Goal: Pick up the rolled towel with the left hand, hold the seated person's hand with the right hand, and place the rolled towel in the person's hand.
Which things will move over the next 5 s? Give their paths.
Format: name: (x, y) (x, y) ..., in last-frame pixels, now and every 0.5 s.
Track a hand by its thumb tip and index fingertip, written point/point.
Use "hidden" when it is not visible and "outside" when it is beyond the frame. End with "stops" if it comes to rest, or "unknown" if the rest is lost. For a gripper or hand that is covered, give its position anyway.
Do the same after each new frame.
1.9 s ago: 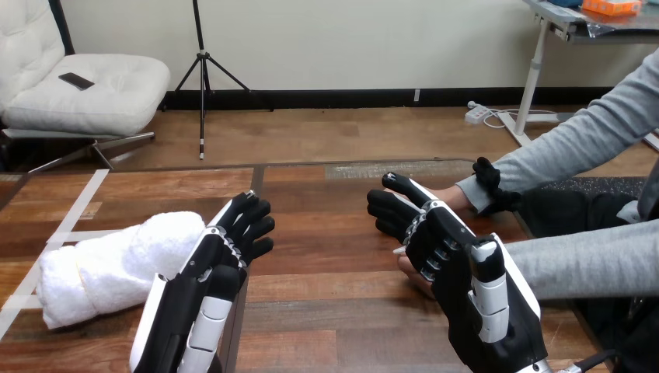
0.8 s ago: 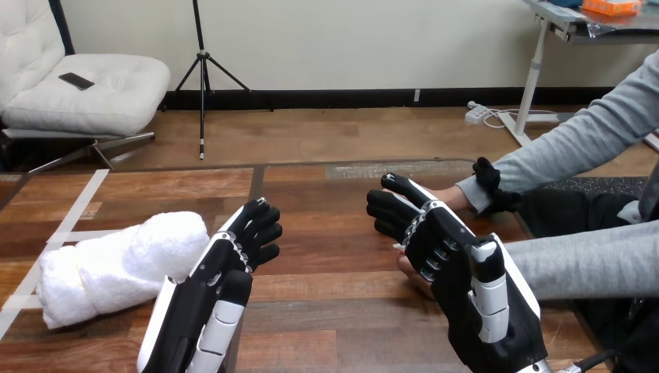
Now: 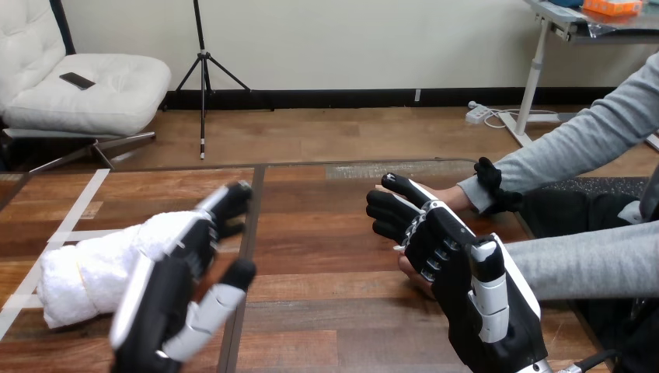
left robot hand: (247, 264)/(244, 184) (236, 245)/(221, 163) (238, 238)/(215, 153) (241, 231)/(208, 142) (244, 225)/(202, 131) (247, 220)/(195, 119) (251, 217)/(196, 111) (254, 220)/(201, 116) (254, 228)/(204, 128) (252, 234)/(208, 138) (247, 240)/(211, 147)
right robot hand: (484, 243)/(384, 179) (484, 243)/(384, 179) (484, 242)/(384, 179) (483, 240)/(384, 178) (483, 239)/(384, 177) (483, 236)/(382, 174) (484, 235)/(382, 172) (485, 233)/(383, 170) stops
person's right hand: (377, 186)/(383, 211) (382, 190)/(382, 211) (383, 194)/(375, 206) (385, 198)/(369, 202) (388, 203)/(367, 200) (398, 212)/(383, 213) (402, 214)/(388, 217) stops

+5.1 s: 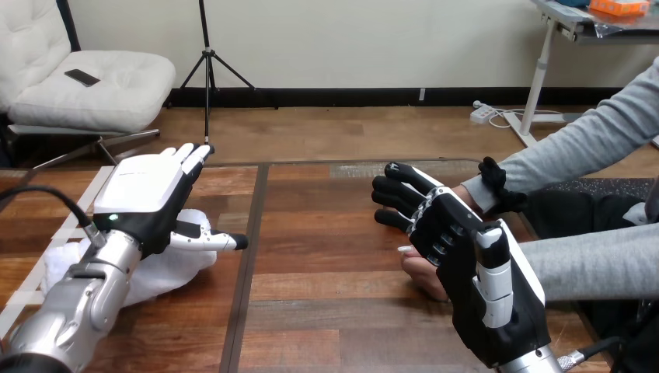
left robot hand: (246, 241)/(211, 148) (236, 246)/(202, 156) (228, 249)/(192, 163) (225, 249)/(186, 167) (224, 250)/(184, 169) (224, 252)/(184, 176) (224, 254)/(183, 181) (222, 256)/(180, 186) (225, 260)/(182, 192) (223, 268)/(185, 198) (220, 273)/(186, 203)

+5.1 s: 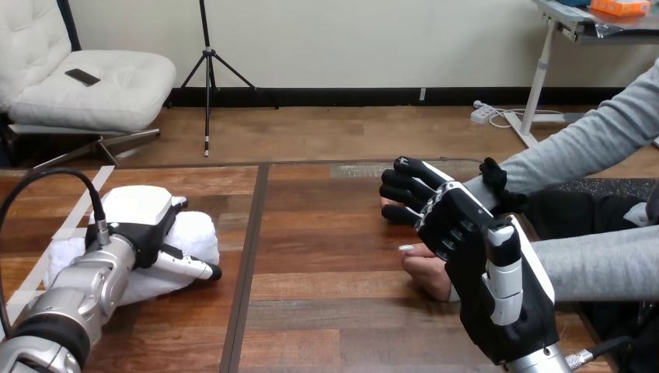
rolled white towel: (133, 264) (132, 263) (131, 258) (129, 256) (126, 259) (125, 260) (127, 260) (137, 254) (147, 253) (153, 264) (162, 270)
left robot hand: (219, 274)/(186, 204) (213, 278)/(186, 210) (205, 283)/(184, 215) (198, 289)/(184, 219) (196, 291)/(182, 221) (198, 292)/(183, 222) (199, 291)/(184, 221) (211, 270)/(193, 206) (226, 253)/(197, 193) (229, 258)/(192, 196) (233, 258)/(187, 195)
right robot hand: (501, 229)/(396, 163) (502, 229)/(398, 162) (503, 229)/(399, 162) (504, 229)/(399, 161) (503, 229)/(399, 161) (502, 229)/(398, 162) (502, 231)/(398, 163) (503, 235)/(400, 168) (503, 238)/(401, 171) stops

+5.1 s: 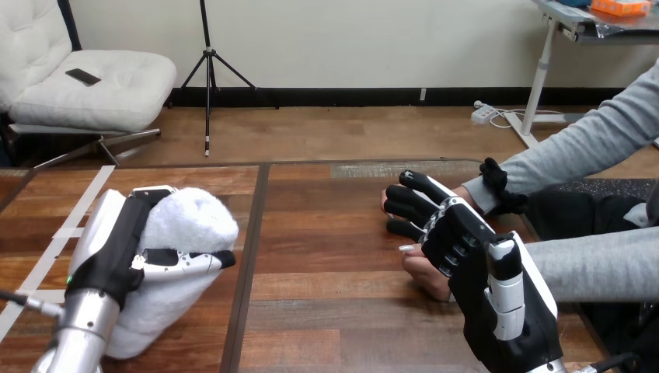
rolled white towel: (164, 271) (184, 261) (195, 249) (200, 236) (204, 225) (205, 222) stops
left robot hand: (234, 258)/(186, 195) (250, 245)/(190, 181) (260, 232)/(188, 167) (265, 219)/(182, 155) (268, 207)/(177, 143) stops
right robot hand: (500, 243)/(401, 176) (499, 245)/(398, 178) (495, 246)/(396, 181) (489, 246)/(393, 183) (480, 247)/(388, 187) (459, 248)/(383, 196) (457, 237)/(397, 194) (456, 223)/(410, 184) (448, 211)/(418, 177) (449, 219)/(428, 179) (446, 234)/(438, 190)

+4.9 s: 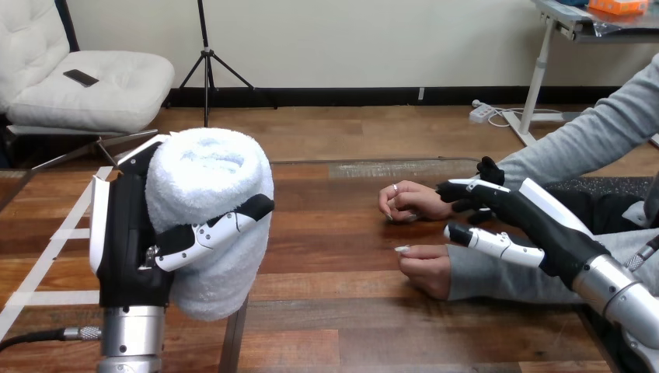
right robot hand: (447, 231)/(437, 189) (445, 246)/(443, 198) (446, 264)/(447, 208) (453, 269)/(455, 209) (459, 276)/(461, 213) (466, 283)/(467, 217) (472, 291)/(472, 222) (479, 302)/(472, 231) (479, 303)/(471, 232) (487, 304)/(474, 231) (491, 298)/(477, 228)
person's left hand: (395, 248)/(403, 266) (392, 250)/(399, 266) (395, 250)/(401, 266) (393, 251)/(399, 267) (391, 253)/(398, 268) (389, 254)/(396, 268) (387, 255)/(394, 269) (386, 256)/(393, 269) (385, 260)/(392, 270) (383, 262)/(391, 271) (381, 265)/(389, 272)

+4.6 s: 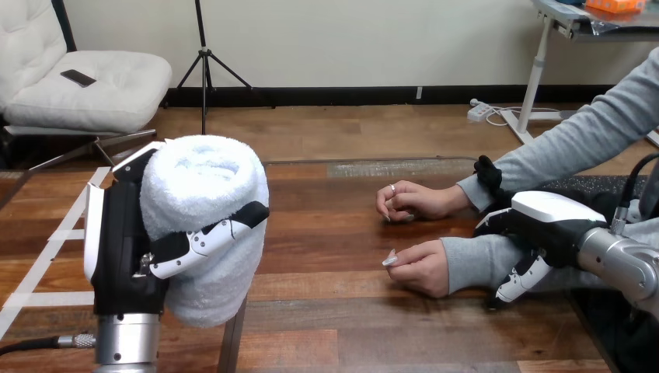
rolled white towel: (204, 229) (203, 229) (202, 229) (201, 229) (197, 230) (196, 231) (194, 232) (192, 233) (192, 235) stops
left robot hand: (267, 209)/(177, 147) (266, 209)/(176, 147) (265, 209)/(176, 147) (264, 209)/(175, 148) (260, 210)/(172, 150) (258, 211)/(170, 151) (256, 212)/(168, 152) (254, 214)/(166, 153) (253, 215)/(165, 154) (254, 218)/(165, 156) (253, 221)/(165, 159)
right robot hand: (488, 304)/(475, 231) (492, 298)/(478, 227) (492, 290)/(479, 223) (490, 282)/(479, 220) (494, 284)/(483, 221) (492, 286)/(486, 222) (490, 288)/(488, 223) (489, 291)/(490, 225) (494, 297)/(490, 225) (497, 295)/(489, 223) (497, 293)/(488, 222)

